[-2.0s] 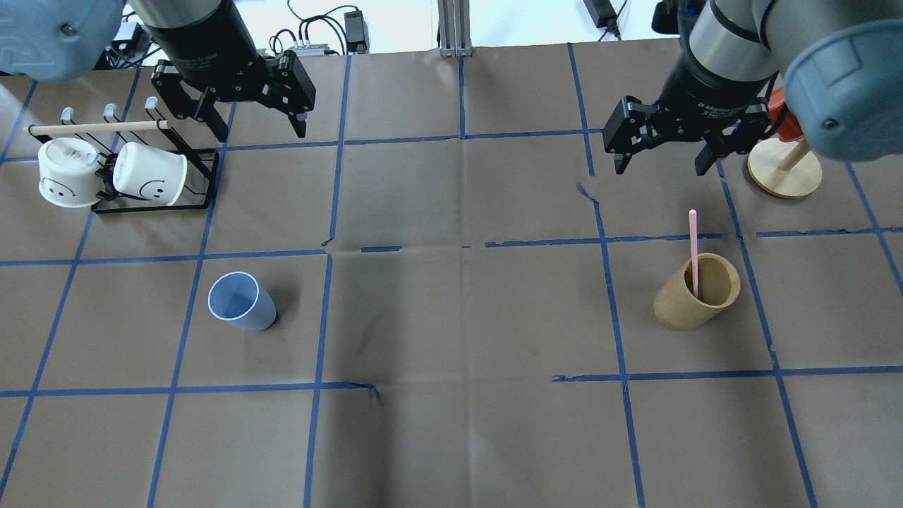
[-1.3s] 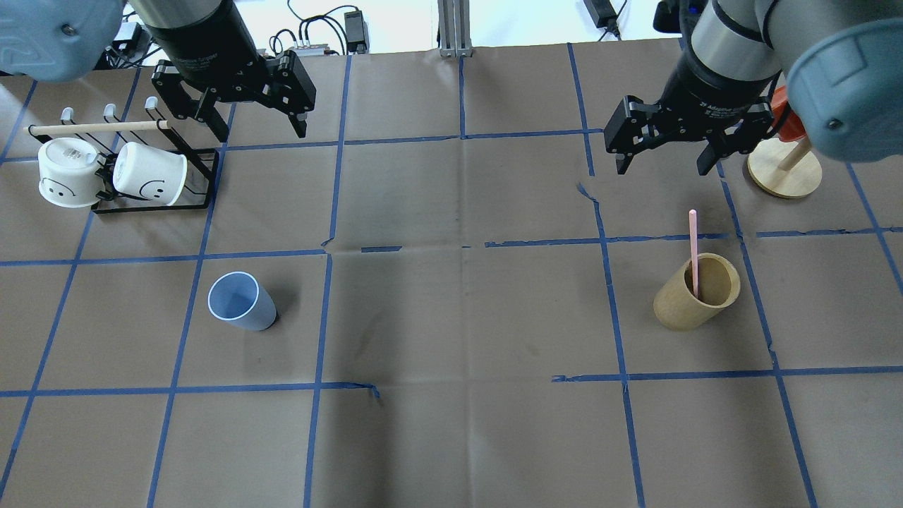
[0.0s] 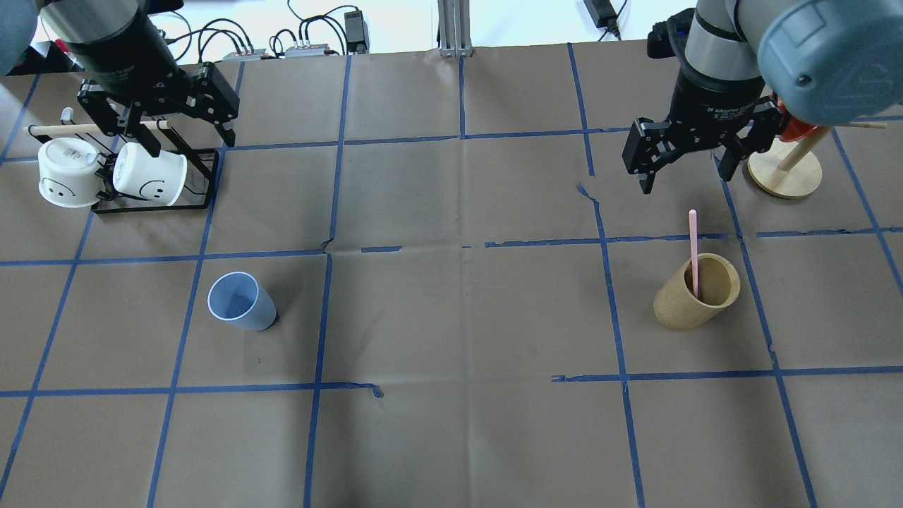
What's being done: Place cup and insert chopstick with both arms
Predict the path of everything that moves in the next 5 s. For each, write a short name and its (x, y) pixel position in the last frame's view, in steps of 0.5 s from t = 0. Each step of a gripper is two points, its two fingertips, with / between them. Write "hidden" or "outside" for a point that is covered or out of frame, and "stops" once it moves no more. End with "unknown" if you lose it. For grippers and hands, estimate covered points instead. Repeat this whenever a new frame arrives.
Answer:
light blue cup: (243, 302) (243, 302) (243, 302) (243, 302) (242, 300) (242, 297) (282, 282) (353, 258) (424, 234) (452, 233) (456, 236)
pink chopstick: (694, 260) (694, 260) (694, 260) (694, 260) (694, 260) (694, 260) (694, 261) (695, 264) (695, 267) (703, 259) (697, 222)
robot's left gripper: (163, 153)/(232, 143) (160, 216)/(220, 205) (171, 268)/(228, 261) (180, 296)/(234, 289) (193, 309)/(241, 302) (215, 308)/(226, 307) (231, 275)/(234, 274) (313, 241)/(316, 240) (411, 234)/(413, 233) (435, 242)/(438, 242) (422, 240)/(452, 230)
robot's right gripper: (648, 187)/(720, 176) (649, 189)/(713, 168) (644, 208)/(700, 185) (657, 216)/(712, 191) (660, 232)/(713, 205) (659, 232)/(710, 206) (670, 232)/(702, 216) (683, 232)/(694, 227) (692, 233)/(697, 230) (702, 220)/(708, 217) (712, 172)/(718, 169)

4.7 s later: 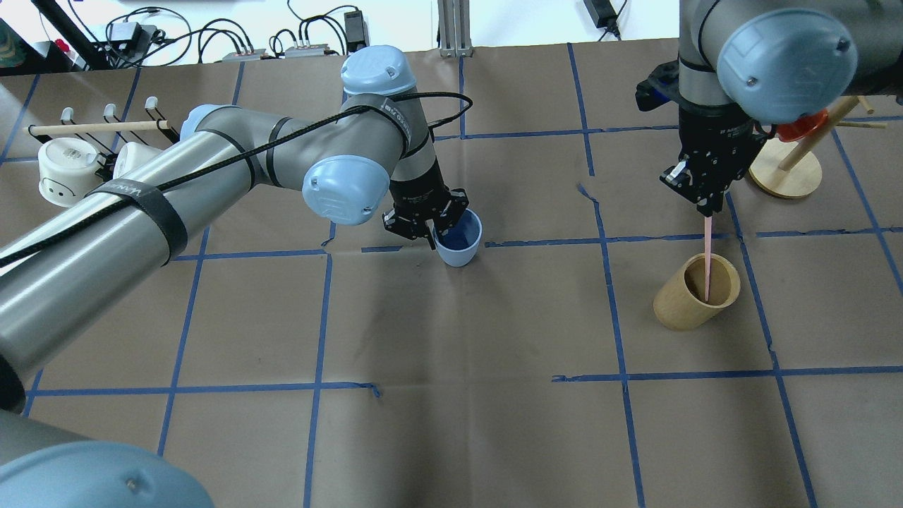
pink chopstick: (707, 254) (689, 197) (666, 153) (621, 134) (554, 119) (495, 133) (473, 164) (463, 195) (475, 209) (483, 220) (481, 223)
robot's left gripper: (434, 245)/(441, 242) (410, 218)/(457, 201) (375, 164)/(434, 147) (286, 157)/(352, 149) (213, 157)/(282, 153) (202, 155)/(272, 151) stops
robot's right gripper: (708, 205)/(714, 201) (706, 143)/(713, 140) (689, 107)/(696, 105) (657, 80)/(665, 79) (578, 66)/(585, 67) (499, 98)/(507, 99) (476, 134)/(483, 134) (473, 159)/(479, 159) (471, 169)/(478, 169) (452, 163)/(498, 165) (486, 136)/(550, 136)

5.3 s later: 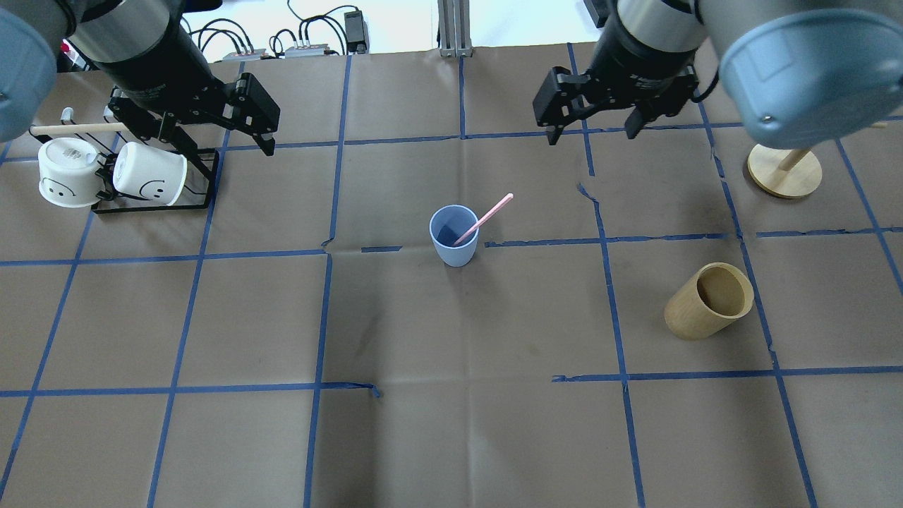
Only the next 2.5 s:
robot's right gripper: (549, 137)/(620, 132) (617, 172)/(696, 164) (622, 188)/(703, 181) (619, 194)/(701, 193) stops

